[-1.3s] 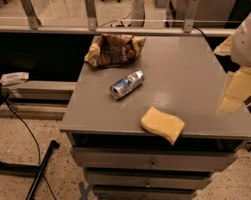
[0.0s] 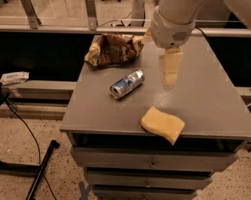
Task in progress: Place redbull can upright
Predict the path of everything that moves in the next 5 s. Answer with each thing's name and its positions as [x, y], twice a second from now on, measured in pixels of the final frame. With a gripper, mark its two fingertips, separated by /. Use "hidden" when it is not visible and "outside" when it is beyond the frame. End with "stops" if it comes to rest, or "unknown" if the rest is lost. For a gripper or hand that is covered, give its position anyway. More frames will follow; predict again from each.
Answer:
silver and blue Red Bull can: [127, 84] [127, 84] [127, 84] [127, 84] [128, 80] [129, 73] [135, 65] [144, 57] [145, 51] [143, 48] [146, 48]
robot gripper: [168, 88]/[144, 44] [149, 88]/[118, 54] [138, 92]/[110, 65] [131, 97]/[111, 77] [128, 93]/[113, 77] [127, 85]/[116, 72] [130, 74]/[123, 63] [136, 61]/[132, 51] [135, 52]/[134, 43] [134, 47]/[134, 39] [140, 45]/[142, 37]

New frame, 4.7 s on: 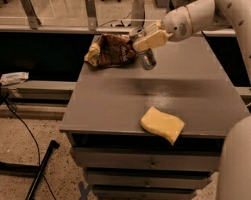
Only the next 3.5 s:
silver and blue Red Bull can: [143, 48] [147, 51] [151, 59] [150, 69] [150, 74] [150, 77] stops
robot gripper: [134, 47]/[135, 39] [141, 47]/[143, 39] [144, 55]/[148, 46] [143, 65]/[147, 57] [143, 71]/[147, 63] [142, 76]/[149, 62] [143, 85]/[156, 56] [158, 80]/[170, 49]

